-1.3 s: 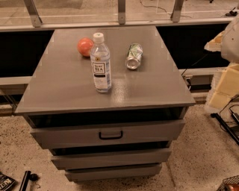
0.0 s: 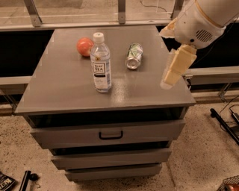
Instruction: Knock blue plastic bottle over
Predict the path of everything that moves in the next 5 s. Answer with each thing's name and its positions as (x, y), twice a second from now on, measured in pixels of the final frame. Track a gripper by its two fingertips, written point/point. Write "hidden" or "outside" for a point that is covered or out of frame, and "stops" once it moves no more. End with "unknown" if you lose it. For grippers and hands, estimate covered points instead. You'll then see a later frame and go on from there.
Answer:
clear plastic bottle with white cap: (101, 65) (101, 65) (101, 65) (101, 65) (101, 65) (101, 65) (101, 65) (101, 65) (100, 66) (108, 63) (119, 59)
robot gripper with yellow fingers: (165, 87)/(160, 34) (146, 82)/(145, 32) (128, 76)/(130, 30) (116, 75)/(119, 30) (107, 75)/(111, 32) (102, 77)/(106, 35) (100, 78)/(105, 38) (98, 71)/(102, 47) (98, 69)/(101, 50) (105, 67)/(107, 48) (115, 66)/(116, 46)

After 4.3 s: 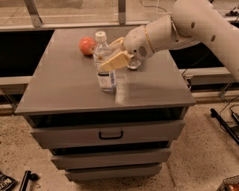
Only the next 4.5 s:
clear plastic bottle with white cap: (105, 64) (115, 60) (127, 61) (139, 62) (143, 67) (144, 72) (143, 77) (141, 81) (138, 85) (136, 87)
robot gripper with yellow fingers: (102, 68)/(105, 49) (112, 66)/(113, 47) (123, 68)/(123, 48) (135, 70)/(133, 50) (141, 75)/(138, 55) (141, 81)/(138, 61) (140, 86)/(137, 66) (137, 91)/(135, 71) (134, 95)/(132, 75) (132, 98)/(129, 77)

